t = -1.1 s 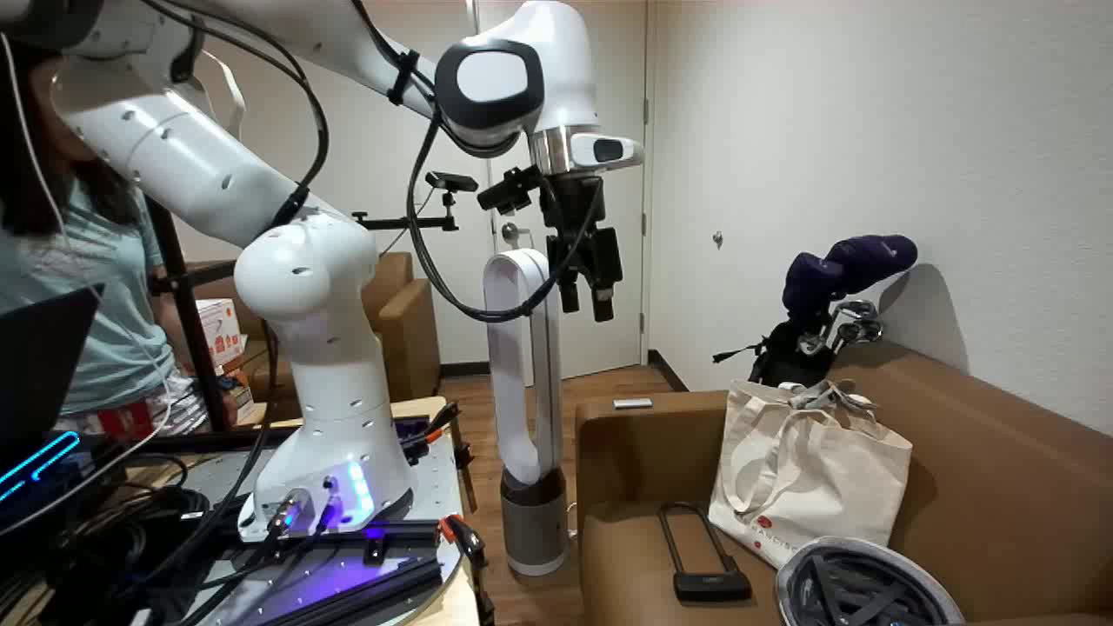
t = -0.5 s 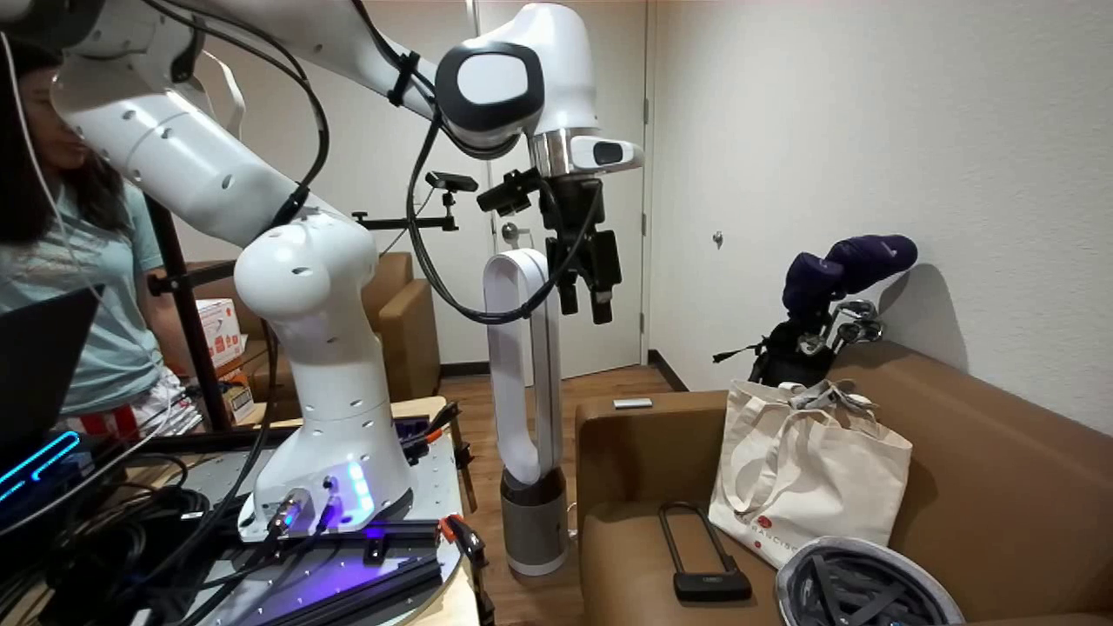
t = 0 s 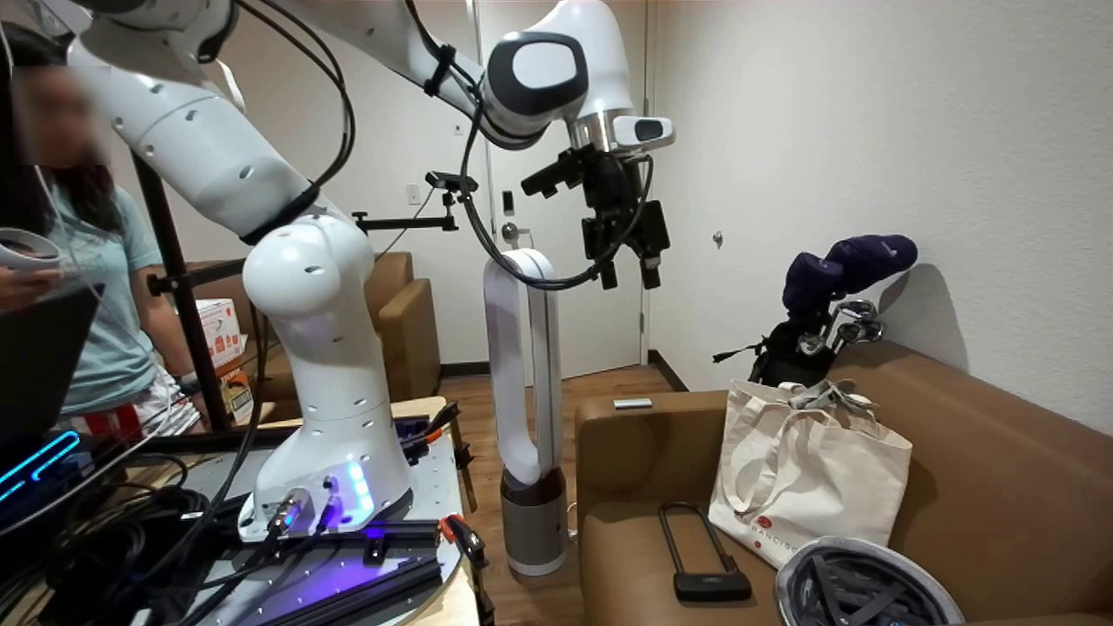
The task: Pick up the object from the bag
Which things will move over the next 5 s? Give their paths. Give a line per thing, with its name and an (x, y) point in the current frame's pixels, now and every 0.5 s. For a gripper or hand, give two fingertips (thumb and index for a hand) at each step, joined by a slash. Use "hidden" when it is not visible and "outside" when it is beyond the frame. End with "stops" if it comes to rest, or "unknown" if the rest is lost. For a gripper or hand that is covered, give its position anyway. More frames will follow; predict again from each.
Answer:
black robot gripper: (609, 287)/(652, 287) (672, 297)/(715, 295) (701, 318)/(743, 315) (716, 315)/(757, 318) (739, 315)/(781, 318) (745, 321)/(787, 324) (759, 376)/(801, 382) (779, 393)/(817, 400) (798, 394)/(816, 397) (813, 384)/(822, 386) (835, 374)/(843, 376)
human hand on the left: (35, 256)/(57, 275) (104, 297)/(125, 311) outside (101, 318)/(118, 330) outside outside outside outside outside outside outside

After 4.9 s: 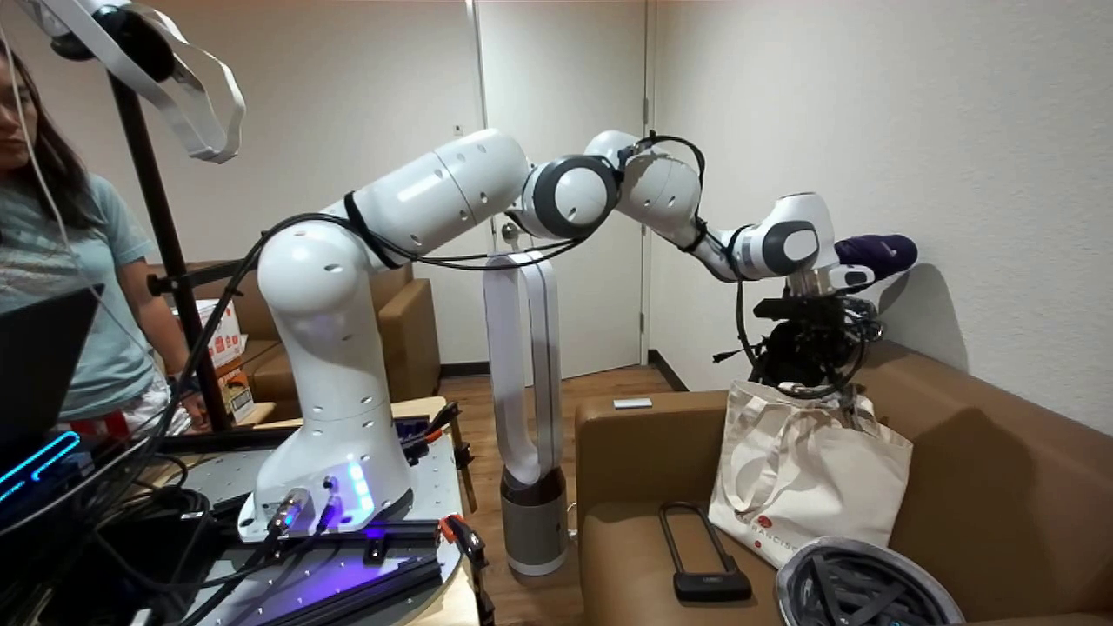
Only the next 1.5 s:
small gray object: (837, 389) (854, 351) (837, 349) (837, 349)
black robot gripper: (830, 376)/(838, 377) (863, 363)/(873, 365) (843, 363)/(854, 365) (845, 363)/(856, 365)

